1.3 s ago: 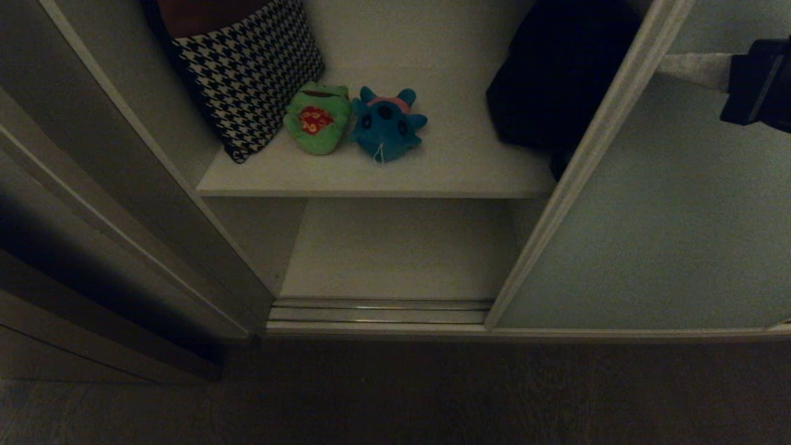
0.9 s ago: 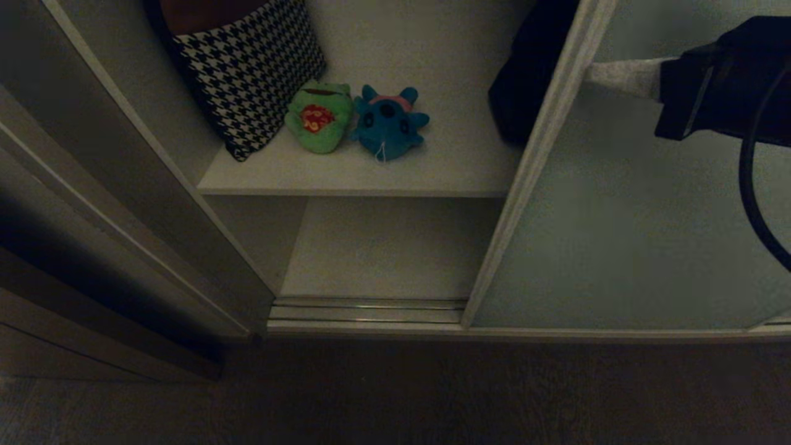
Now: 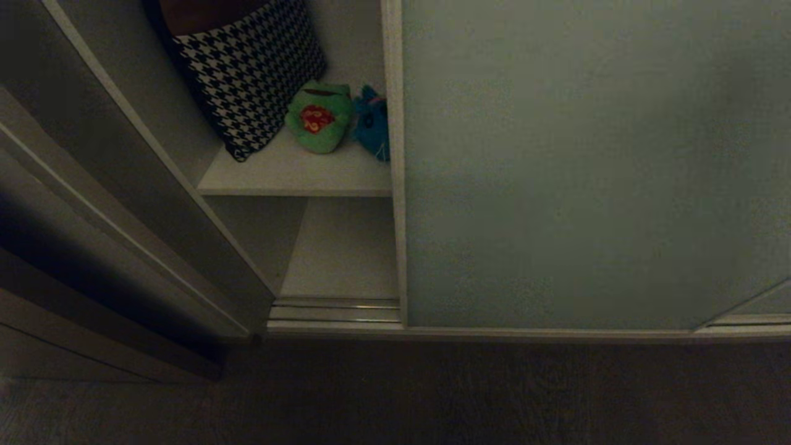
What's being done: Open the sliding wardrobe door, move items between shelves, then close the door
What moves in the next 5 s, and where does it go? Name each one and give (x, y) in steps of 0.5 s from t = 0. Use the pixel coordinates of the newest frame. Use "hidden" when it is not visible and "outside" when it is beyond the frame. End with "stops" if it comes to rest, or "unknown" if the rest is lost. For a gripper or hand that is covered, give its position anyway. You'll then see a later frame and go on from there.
frosted glass sliding wardrobe door: (586, 161) (561, 156) (545, 154) (536, 152) (534, 152) (534, 152) (534, 152) (534, 152) (526, 150) (499, 146) (472, 142)

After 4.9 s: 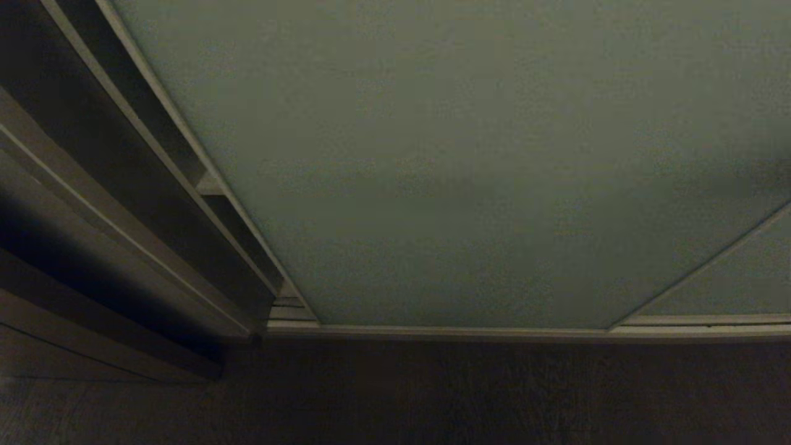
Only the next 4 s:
frosted glass sliding wardrobe door: (476, 142) (447, 138) (429, 136) (419, 135) stops

